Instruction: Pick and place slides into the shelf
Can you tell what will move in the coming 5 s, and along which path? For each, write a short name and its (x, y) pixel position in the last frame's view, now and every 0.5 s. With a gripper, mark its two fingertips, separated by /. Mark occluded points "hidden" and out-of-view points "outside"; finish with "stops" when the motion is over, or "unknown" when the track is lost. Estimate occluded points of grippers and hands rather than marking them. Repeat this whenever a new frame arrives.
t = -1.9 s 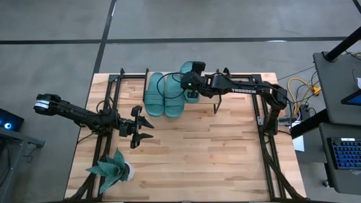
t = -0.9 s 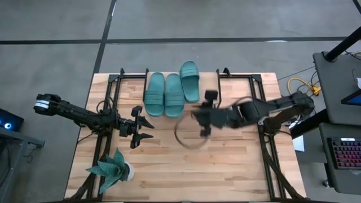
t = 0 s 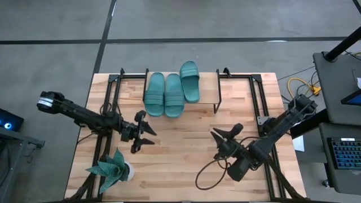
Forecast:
robot's left gripper: (156, 135)/(155, 143) (178, 126)/(178, 133) (180, 137)/(180, 142) (180, 140)/(180, 145) (175, 133)/(176, 138) (171, 126)/(172, 131) (170, 122)/(171, 127) (170, 124)/(171, 129) (169, 123)/(170, 128) (171, 131)/(171, 137) (168, 139)/(168, 142)
robot's right gripper: (211, 130)/(213, 128) (216, 128)/(217, 126) (227, 125)/(229, 122) (232, 119)/(233, 117) (231, 119)/(233, 117) (231, 119)/(233, 117) (231, 119)/(233, 118) (231, 120)/(232, 118) (231, 120)/(232, 118) (230, 121)/(232, 119) (228, 124)/(229, 122)

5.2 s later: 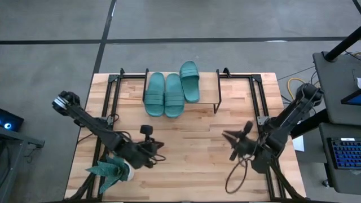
teal slide sandal: (174, 95) (174, 95) (174, 95) (174, 95) (174, 94) (172, 91) (172, 89) stops
robot's left gripper: (165, 144)/(165, 144) (153, 147)/(153, 147) (147, 146)/(147, 146) (144, 149)/(144, 150) stops
robot's right gripper: (222, 132)/(223, 131) (199, 148)/(199, 145) (178, 143)/(177, 136) (169, 130)/(169, 124) (170, 123)/(170, 118) (169, 122)/(169, 116) (171, 119)/(171, 113) (170, 124)/(171, 118) (170, 122)/(171, 116) (170, 118)/(171, 113) (170, 117)/(171, 111)

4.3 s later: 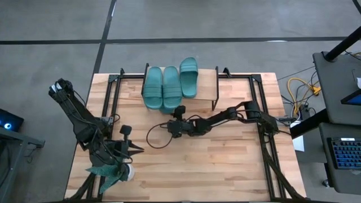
teal slide sandal: (167, 96) (167, 96) (167, 96) (167, 99) (167, 106) (170, 115) (180, 125) (193, 134) (201, 141) (203, 142) (203, 144)
robot's right gripper: (171, 119)/(171, 113) (171, 117)/(171, 111) (170, 115)/(171, 111) (170, 115)/(170, 114) (170, 122)/(170, 122) (174, 135)/(174, 135) (187, 143)/(187, 143) (200, 153)/(200, 153) (208, 164)/(208, 164) (208, 164)/(208, 164) (209, 168)/(208, 164)

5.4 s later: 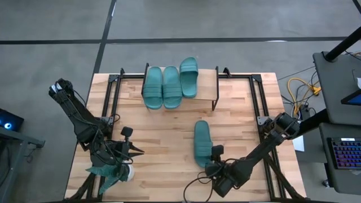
teal slide sandal: (203, 144) (203, 144) (203, 142) (202, 142) (204, 146) (201, 155) (199, 164) (198, 172) (198, 174) (197, 173) (196, 169)
robot's left gripper: (143, 153)/(143, 154) (143, 153)/(143, 154) (143, 153)/(143, 154) (143, 153)/(143, 154) (144, 152)/(144, 153) (145, 155)/(145, 156) (147, 158)/(147, 159) (156, 146)/(156, 149) (164, 148)/(162, 158) (171, 154)/(169, 163) (175, 156)/(174, 161)
robot's right gripper: (206, 163)/(206, 157) (204, 155)/(204, 151) (204, 149)/(204, 146) (203, 146)/(203, 145) (209, 147)/(209, 146) (209, 150)/(209, 150) (209, 165)/(209, 164) (211, 172)/(211, 172) (211, 171)/(211, 171) (210, 170)/(210, 170) (209, 167)/(209, 167)

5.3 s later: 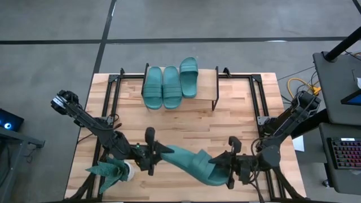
teal slide sandal: (195, 165) (196, 151) (192, 137) (181, 108) (171, 98) (178, 99) (182, 100) (184, 102) (188, 107) (190, 109) (192, 111)
robot's left gripper: (174, 150)/(174, 152) (172, 142)/(173, 144) (171, 136)/(171, 138) (163, 119)/(164, 120) (156, 110)/(157, 111) (164, 110)/(164, 111) (168, 111)/(168, 112) (167, 111)/(168, 112) (173, 115)/(173, 116) (173, 115)/(173, 116) (175, 117)/(176, 118)
robot's right gripper: (209, 165)/(209, 164) (217, 147)/(220, 141) (222, 147)/(227, 138) (216, 151)/(220, 143) (201, 134)/(204, 128) (192, 129)/(194, 121) (195, 116)/(199, 108) (207, 117)/(207, 107) (213, 108)/(214, 98) (208, 117)/(208, 109) (207, 112)/(208, 105)

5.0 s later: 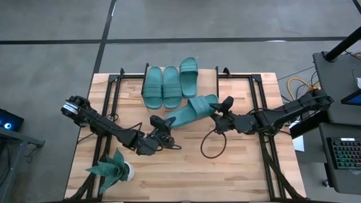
teal slide sandal: (192, 111) (192, 110) (195, 116) (197, 122) (199, 126) (200, 127) (200, 127) (199, 128) (200, 129) (198, 123) (197, 118)
robot's left gripper: (175, 117)/(176, 118) (175, 117)/(175, 118) (171, 113)/(174, 119) (167, 127)/(169, 137) (171, 135)/(172, 146) (179, 135)/(180, 145) (179, 125)/(181, 136) (181, 128)/(183, 139) (183, 137)/(183, 140) (183, 130)/(183, 132) (179, 117)/(179, 118)
robot's right gripper: (207, 112)/(208, 105) (207, 108)/(208, 106) (209, 105)/(210, 104) (211, 116)/(212, 114) (212, 122)/(212, 121) (211, 123)/(212, 122) (211, 125)/(211, 124) (211, 125)/(211, 124) (211, 125)/(211, 124) (211, 124)/(212, 119) (212, 116)/(214, 109)

